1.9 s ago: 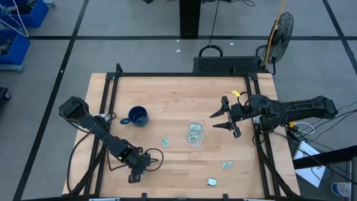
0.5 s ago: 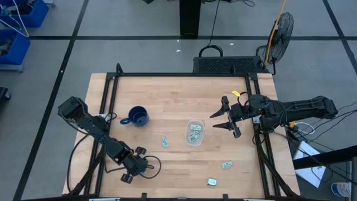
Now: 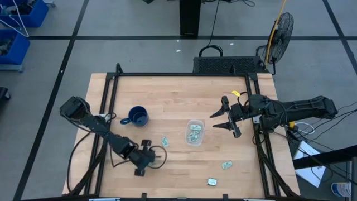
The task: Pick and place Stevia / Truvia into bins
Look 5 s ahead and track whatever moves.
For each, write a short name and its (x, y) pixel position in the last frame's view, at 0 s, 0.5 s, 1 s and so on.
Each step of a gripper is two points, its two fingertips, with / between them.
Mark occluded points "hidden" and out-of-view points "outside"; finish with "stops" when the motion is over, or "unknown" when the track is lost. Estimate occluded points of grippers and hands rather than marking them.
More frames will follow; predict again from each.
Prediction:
green sweetener packet: (155, 162) (180, 131) (190, 131) (192, 132) stops
robot's left gripper: (153, 161)/(153, 162) (180, 130)/(180, 130) (190, 128)/(190, 129) (195, 126)/(195, 130) (181, 113)/(180, 117) (176, 110)/(176, 114) stops
robot's right gripper: (213, 125)/(211, 117) (213, 125)/(211, 117) (210, 126)/(207, 119) (202, 127)/(201, 120) (215, 143)/(214, 138) (228, 152)/(226, 146) (228, 163)/(225, 158) (228, 165)/(225, 159) (229, 165)/(227, 158) stops

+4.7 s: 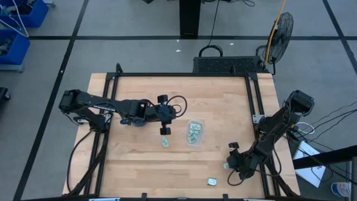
green sweetener packet: (228, 165) (224, 163) (221, 161) (219, 159) (220, 159) (219, 159) (219, 159) (219, 159) (219, 159) (219, 159) (218, 155)
robot's right gripper: (230, 167)/(228, 161) (228, 166)/(227, 161) (220, 159)/(220, 158) (212, 150)/(212, 148) (218, 166)/(217, 160) (218, 163)/(216, 155) (223, 160)/(222, 154) (224, 154)/(223, 148) (220, 154)/(220, 148) (220, 154)/(219, 148) (218, 154)/(218, 152)

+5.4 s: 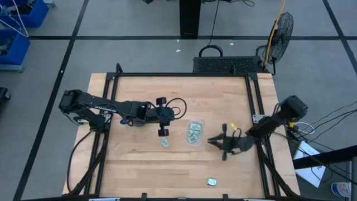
green sweetener packet: (212, 141) (194, 130) stops
green sweetener packet: (165, 142) (165, 142) (165, 142) (165, 142) (165, 142) (165, 142) (165, 142) (166, 141) (175, 139) (188, 133) (196, 131)
robot's left gripper: (174, 115)/(174, 118) (176, 114)/(176, 118) (173, 115)/(174, 119) (167, 127)/(167, 130) (165, 139)/(165, 142) (162, 136)/(162, 139) (164, 138)/(165, 140) (165, 139)/(166, 141) (174, 140)/(175, 140) (188, 127)/(188, 127) (197, 129)/(197, 132)
robot's right gripper: (208, 142)/(208, 140) (190, 129)/(190, 127) (189, 132)/(188, 127) (187, 134)/(186, 127) (186, 134)/(185, 126) (185, 133)/(184, 125) (185, 133)/(184, 125) (185, 133)/(184, 125) (185, 133)/(185, 126) (209, 161)/(206, 154) (211, 180)/(208, 173)

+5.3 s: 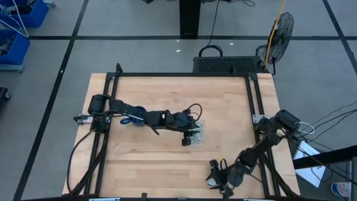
pale green sweetener packet: (212, 181) (212, 181) (211, 179) (209, 169) (203, 146) (196, 127) stops
robot's left gripper: (200, 128)/(200, 132) (200, 128)/(200, 132) (199, 127)/(199, 131) (198, 122)/(198, 127) (196, 110)/(197, 114) (187, 106)/(188, 110) (173, 102)/(174, 107) (139, 100)/(140, 105) (135, 106)/(136, 109) (139, 112)/(139, 116) (141, 114)/(141, 118)
robot's right gripper: (209, 188)/(206, 180) (211, 182)/(208, 174) (210, 178)/(208, 173) (207, 173)/(207, 172) (199, 136)/(199, 136) (194, 130)/(194, 127) (200, 121)/(200, 115) (223, 112)/(224, 106) (222, 119)/(223, 114) (223, 122)/(224, 117) (224, 122)/(224, 117)

